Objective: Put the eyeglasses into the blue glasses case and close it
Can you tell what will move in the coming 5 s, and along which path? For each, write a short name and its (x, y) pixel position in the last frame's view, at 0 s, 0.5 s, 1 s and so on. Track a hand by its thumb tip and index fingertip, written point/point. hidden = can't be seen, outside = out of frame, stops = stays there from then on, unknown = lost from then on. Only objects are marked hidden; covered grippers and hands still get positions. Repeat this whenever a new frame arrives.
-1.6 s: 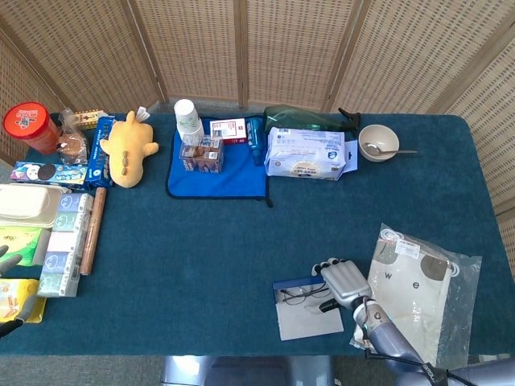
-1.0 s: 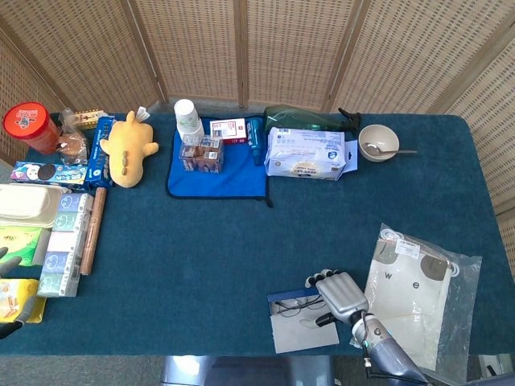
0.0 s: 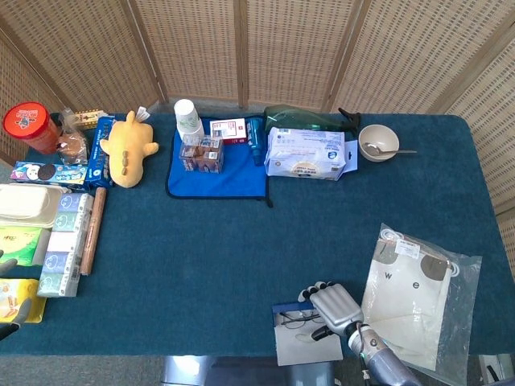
left robot hand: (29, 299)/(16, 261) (27, 300)/(15, 261) (21, 299)/(8, 261) (10, 297)/(0, 264) (2, 295)/(0, 268) outside outside outside outside outside outside
right robot hand: (297, 337)/(300, 300) (292, 333)/(288, 287) (297, 331)/(287, 278) (316, 334)/(303, 283) (335, 344)/(316, 298) (345, 357)/(324, 314) (348, 365)/(333, 322) (346, 368)/(333, 327) (339, 367)/(331, 326) (333, 366)/(320, 322) (327, 365)/(311, 321)

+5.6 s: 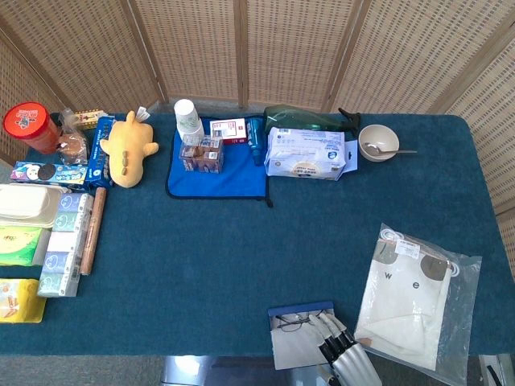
blue glasses case: (303, 335) (303, 335) (303, 335) (303, 335) (303, 335) (303, 335) (303, 334) (302, 332) (301, 330) (301, 327) (300, 323)
right robot hand: (317, 367)/(307, 327) (312, 362)/(295, 329) (320, 368)/(304, 330) (324, 365)/(308, 332) (325, 368)/(312, 333) (321, 366)/(307, 329) (317, 366)/(303, 325) (310, 364)/(295, 321) (307, 359)/(301, 328) (306, 352)/(303, 333) (303, 347)/(301, 330)

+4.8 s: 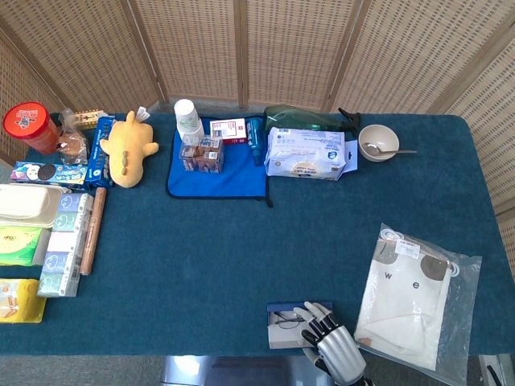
blue glasses case: (301, 325) (298, 321) (295, 316) (291, 307) (291, 304) (291, 304) (291, 304) (291, 304) (291, 304) (290, 303) (288, 296)
black-framed eyeglasses: (301, 319) (298, 316) (295, 311) (292, 306) hidden hidden hidden hidden hidden hidden hidden
right robot hand: (304, 348)/(303, 331) (302, 344)/(299, 327) (299, 338)/(295, 320) (293, 322)/(287, 310) (293, 305)/(284, 293) (295, 298)/(283, 284) (296, 298)/(280, 276) (297, 313)/(272, 274) (298, 321)/(270, 283) (295, 317)/(270, 287) (292, 309)/(271, 282)

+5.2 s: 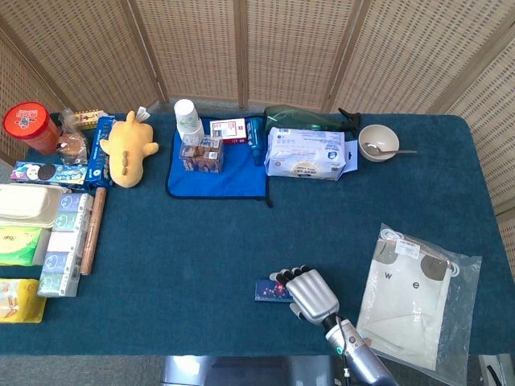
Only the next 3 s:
blue glasses case: (287, 292) (288, 258) (295, 252) stops
left robot hand: outside outside (3, 300)/(0, 269) (4, 296)/(0, 267) outside outside (1, 311)/(0, 281)
right robot hand: (291, 305)/(271, 277) (292, 272)/(274, 243) (298, 264)/(277, 221) (334, 255)/(319, 211) (389, 270)/(385, 237) (424, 293)/(424, 265) (428, 300)/(426, 273)

